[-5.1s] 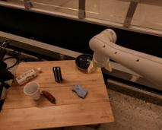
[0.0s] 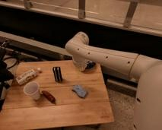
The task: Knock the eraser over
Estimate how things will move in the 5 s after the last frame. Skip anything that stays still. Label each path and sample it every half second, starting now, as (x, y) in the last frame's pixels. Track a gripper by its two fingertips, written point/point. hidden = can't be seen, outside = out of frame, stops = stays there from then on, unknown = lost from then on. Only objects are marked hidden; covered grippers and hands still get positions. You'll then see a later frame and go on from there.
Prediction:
robot's right gripper: (80, 71)/(81, 70) (77, 71)/(78, 71) (75, 71)/(76, 71) (74, 72)/(75, 72) (72, 73)/(73, 73) (71, 73)/(72, 73) (68, 70)/(70, 70) (68, 71)/(69, 71) (66, 72)/(67, 71) (65, 71)/(66, 70) (64, 70)/(65, 70)

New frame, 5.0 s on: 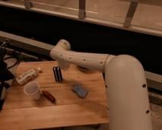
robot's right gripper: (64, 70)/(65, 70) (64, 70)/(65, 70) (63, 70)/(64, 70) (62, 70)/(63, 70) (62, 70)/(63, 70) (62, 70)/(63, 70) (62, 70)/(63, 70) (62, 70)/(63, 69) (62, 69)/(63, 69) (62, 68)/(63, 68) (62, 67)/(63, 67)

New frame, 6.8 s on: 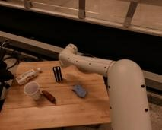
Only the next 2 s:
black eraser with white stripes: (58, 74) (57, 74) (56, 74) (53, 75) (45, 80)
robot's right gripper: (63, 68)/(63, 68) (58, 69)/(63, 68) (56, 70)/(60, 68) (55, 69)/(56, 69) (55, 68)/(55, 68)

